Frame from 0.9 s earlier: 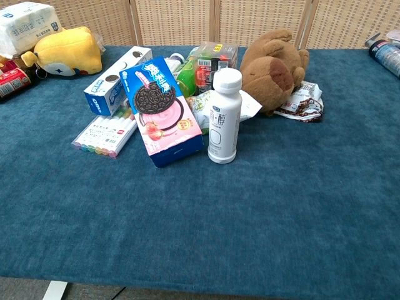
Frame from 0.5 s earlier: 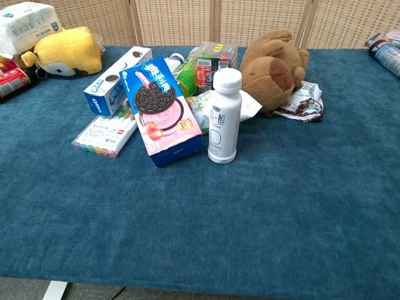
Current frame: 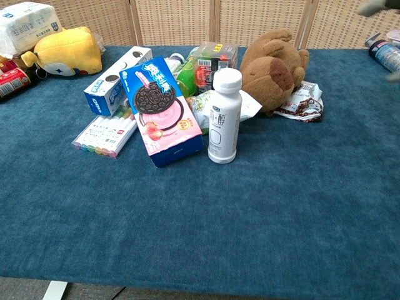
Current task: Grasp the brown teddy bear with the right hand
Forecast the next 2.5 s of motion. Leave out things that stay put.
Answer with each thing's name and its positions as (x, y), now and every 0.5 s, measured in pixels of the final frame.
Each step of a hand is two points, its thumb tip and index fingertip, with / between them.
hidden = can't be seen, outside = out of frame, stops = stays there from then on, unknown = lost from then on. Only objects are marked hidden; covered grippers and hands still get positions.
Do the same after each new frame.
brown teddy bear: (274, 72) (274, 72) (274, 75) (273, 79) (284, 84) (301, 58)
white and brown snack bag: (301, 101) (301, 101) (301, 101) (301, 102) (308, 108) (314, 116)
five-fingered robot hand: (388, 78)/(359, 13) (303, 66)/(271, 12) (283, 83)/(244, 42) (275, 92)/(240, 63) (288, 95)/(261, 74) (304, 67)/(275, 42)

